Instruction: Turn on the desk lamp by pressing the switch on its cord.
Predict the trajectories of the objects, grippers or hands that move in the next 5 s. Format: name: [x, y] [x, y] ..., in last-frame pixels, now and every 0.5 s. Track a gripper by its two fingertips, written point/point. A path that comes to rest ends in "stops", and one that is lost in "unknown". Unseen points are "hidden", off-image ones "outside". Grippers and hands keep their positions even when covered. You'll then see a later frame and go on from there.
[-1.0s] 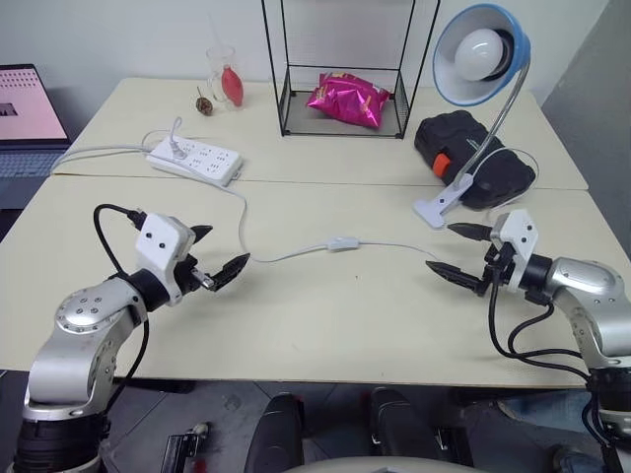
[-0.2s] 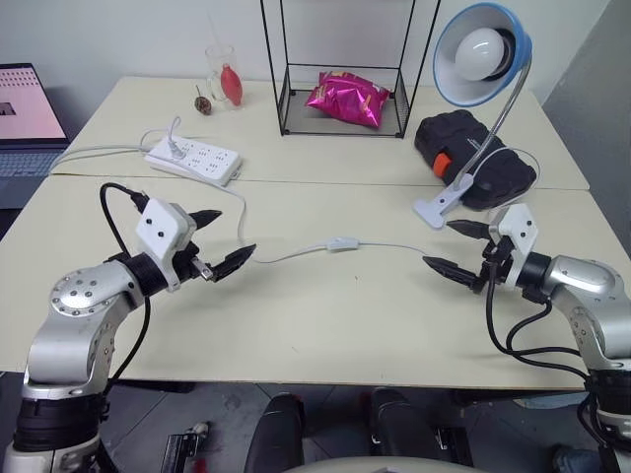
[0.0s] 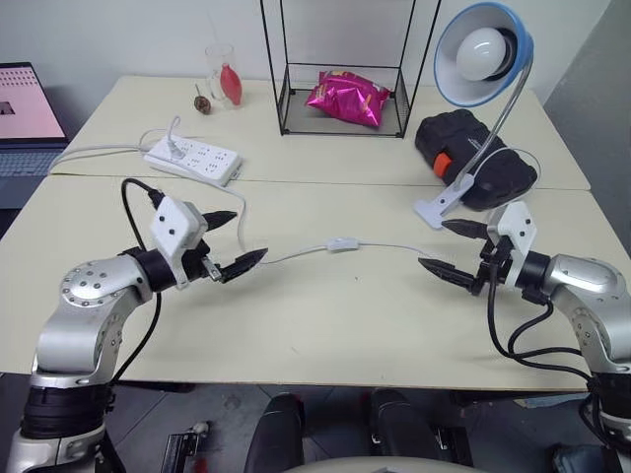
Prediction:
white inline cord switch: [342, 244] [343, 244] [341, 245] [343, 245] [348, 237] [349, 224] [347, 224] [346, 225] [346, 223] stops
left gripper: [238, 214]/[268, 248] [298, 220]/[319, 248] [326, 233]/[343, 253] [332, 240]/[345, 255] [339, 233]/[347, 244] [341, 220]/[349, 234] stops
right gripper: [442, 223]/[418, 259] [435, 230]/[409, 266] [430, 237]/[404, 273] [428, 237]/[402, 275] [414, 249]/[387, 276] [380, 251]/[361, 263] [349, 218]/[350, 233] [342, 209]/[347, 227] [339, 218]/[343, 229] [336, 220]/[340, 229] [338, 230]/[341, 238]

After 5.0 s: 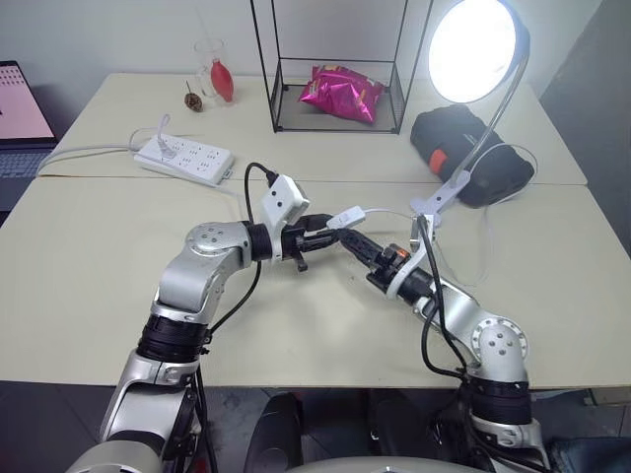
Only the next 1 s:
white inline cord switch: [346, 219] [350, 231] [347, 244]
left gripper: [337, 218]/[344, 234] [341, 230]/[350, 242] [338, 242]/[347, 255]
right gripper: [338, 230]/[341, 238] [381, 252]/[357, 290] [420, 209]/[399, 254]

